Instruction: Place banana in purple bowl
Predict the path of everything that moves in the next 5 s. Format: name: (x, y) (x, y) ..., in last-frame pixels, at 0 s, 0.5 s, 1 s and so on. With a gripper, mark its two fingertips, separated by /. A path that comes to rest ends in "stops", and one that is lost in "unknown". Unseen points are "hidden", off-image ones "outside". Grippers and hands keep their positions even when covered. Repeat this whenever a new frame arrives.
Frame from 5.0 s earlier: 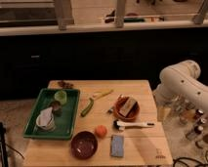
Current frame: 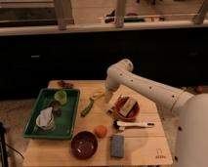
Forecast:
yellow banana: (102, 94) (102, 94) (102, 94) (102, 94) (102, 94) (102, 94) (103, 94) (103, 94) (101, 92) (99, 91) (97, 89)
robot's right gripper: (107, 102)/(108, 84) (105, 102)/(106, 84) (104, 102)/(105, 85) (104, 103)/(104, 85) (103, 102)/(101, 85) (103, 102)/(101, 86) (106, 103)/(104, 88) (106, 101)/(105, 93) (105, 96)/(105, 95) (104, 92)/(104, 91) (101, 90)/(101, 89)

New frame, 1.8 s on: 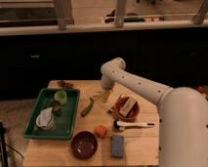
yellow banana: (102, 94) (102, 94) (102, 94) (103, 94) (102, 93) (100, 91) (98, 90) (97, 91) (95, 95) (94, 99) (93, 102)
robot's right gripper: (104, 102)/(102, 85) (103, 102)/(100, 86) (105, 102)/(103, 87) (106, 102)/(104, 91) (105, 98)/(105, 95) (104, 94)/(104, 93) (102, 91)/(102, 90) (99, 89)/(99, 88) (99, 90)/(99, 89) (100, 91)/(99, 90) (101, 94)/(100, 93)

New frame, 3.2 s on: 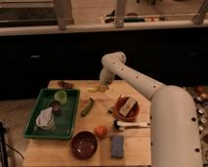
yellow banana: (97, 89) (96, 93) (95, 96) (94, 100) (93, 104) (92, 107) (91, 111) (89, 115) (88, 118) (87, 122) (86, 126)
robot's right gripper: (101, 90)/(101, 89) (99, 89)/(99, 88) (100, 91)/(99, 90) (100, 93)/(100, 92) (102, 96)/(102, 95) (103, 100)/(102, 99) (102, 106)/(101, 105) (99, 112)/(99, 110) (96, 118)/(95, 117) (92, 122)/(91, 121) (89, 126)/(88, 125)

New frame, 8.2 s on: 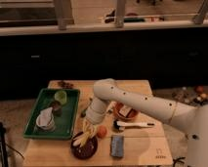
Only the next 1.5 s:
yellow banana: (84, 137) (82, 140) (80, 142) (80, 143)
robot's right gripper: (88, 137)/(87, 136) (86, 138)/(84, 138) (85, 141)/(81, 139) (90, 146)/(74, 136)

